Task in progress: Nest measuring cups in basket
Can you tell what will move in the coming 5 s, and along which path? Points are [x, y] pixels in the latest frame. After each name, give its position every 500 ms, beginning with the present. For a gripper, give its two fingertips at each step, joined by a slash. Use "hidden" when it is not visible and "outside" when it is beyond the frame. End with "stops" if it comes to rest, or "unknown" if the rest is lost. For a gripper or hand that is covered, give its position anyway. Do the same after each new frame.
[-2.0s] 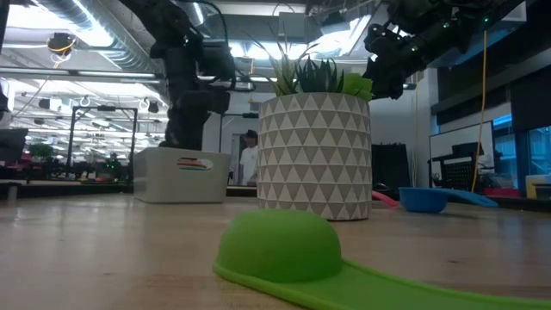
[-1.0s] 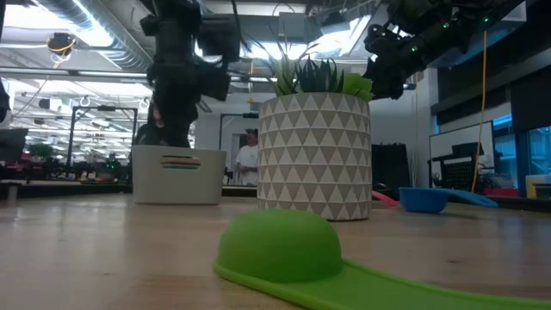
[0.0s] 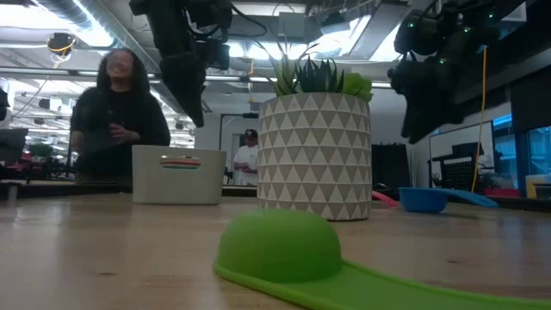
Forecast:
blue measuring cup: [437, 199] [437, 199] [437, 199] [437, 199] [436, 199] [433, 197] [408, 169] [372, 125] [339, 77] [317, 42] [308, 22]
robot's left gripper: [201, 126]/[200, 125] [202, 126]/[201, 125] [202, 126]/[201, 125] [202, 126]/[201, 125] [202, 126]/[201, 125] [202, 126]/[201, 125] [202, 126]/[201, 125] [202, 126]/[201, 125] [238, 109]/[241, 107] [270, 78]/[275, 74] [281, 38]/[289, 37]
robot's right gripper: [403, 137]/[410, 143] [413, 166]/[421, 172] [423, 186]/[431, 193] [422, 189]/[429, 196] [423, 191]/[429, 196] [426, 193]/[426, 194] [408, 182]/[408, 183] [372, 127]/[372, 127] [343, 76]/[344, 76] [327, 42]/[328, 43] [318, 25]/[319, 26]

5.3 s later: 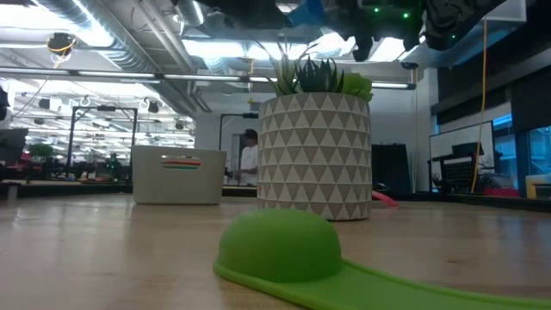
blue measuring cup: [307, 13] [316, 3] [319, 0] hidden hidden hidden hidden hidden hidden hidden hidden
robot's left gripper: [282, 25]/[290, 24] outside outside outside outside outside outside outside outside outside outside
robot's right gripper: [321, 18]/[321, 19] [326, 5]/[326, 6] outside outside outside outside outside outside outside outside outside

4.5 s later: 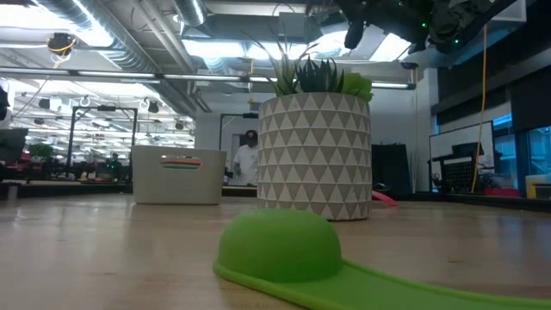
blue measuring cup: hidden hidden [285, 19] [268, 37] [247, 59] [226, 81] [202, 112] [188, 133] [186, 139] [183, 144] [180, 152]
robot's left gripper: outside outside [272, 9]/[272, 9] [246, 27]/[246, 27] [218, 32]/[218, 31] [197, 52]/[197, 51] [185, 82]/[185, 81] [178, 101]/[178, 100] [176, 104]/[177, 103] [170, 115]/[172, 112] [157, 136]/[163, 128]
robot's right gripper: outside outside [345, 21]/[343, 25] [340, 70]/[339, 73] [339, 77]/[338, 80] [334, 74]/[334, 77] [329, 69]/[328, 72] [327, 65]/[326, 69] stops

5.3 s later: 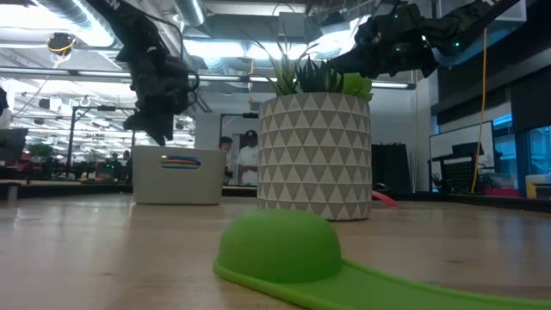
robot's left gripper: [165, 144]/[171, 139] [181, 135]/[184, 128] [151, 143]/[152, 139] [153, 145]/[153, 142] [152, 149]/[153, 146] [151, 162]/[152, 161] [183, 163]/[185, 162] [186, 143]/[187, 141] [188, 109]/[189, 105] stops

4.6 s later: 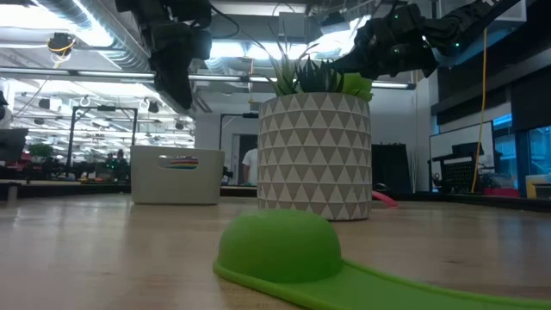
robot's right gripper: [325, 69]/[325, 72] [325, 67]/[324, 71] [325, 67]/[324, 71] [324, 63]/[323, 66] [327, 60]/[325, 65] [333, 64]/[327, 76] [358, 79]/[357, 91] [390, 105]/[396, 114] [378, 133]/[386, 142] [360, 161]/[369, 167] [356, 181]/[365, 185]

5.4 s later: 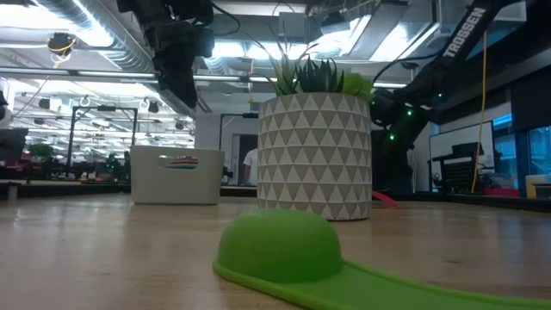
pink measuring cup: [377, 198] [380, 197] [379, 189] [376, 176] [373, 162] hidden hidden hidden hidden hidden hidden
robot's left gripper: [193, 106]/[195, 101] [194, 106]/[195, 101] [194, 106]/[195, 101] [201, 103]/[202, 99] [201, 103]/[203, 98] [222, 92]/[223, 88] [252, 64]/[250, 62] [289, 69]/[287, 69] [297, 84]/[300, 77] [292, 91]/[298, 81] [283, 102]/[290, 94]
robot's right gripper: [356, 191]/[366, 195] [357, 197]/[362, 199] [359, 197]/[359, 198] [357, 196]/[357, 196] [342, 166]/[342, 166] [317, 134]/[317, 134] [302, 114]/[302, 115] [298, 109]/[298, 109] [298, 108]/[297, 109] [298, 108]/[297, 109] [296, 116]/[296, 116]

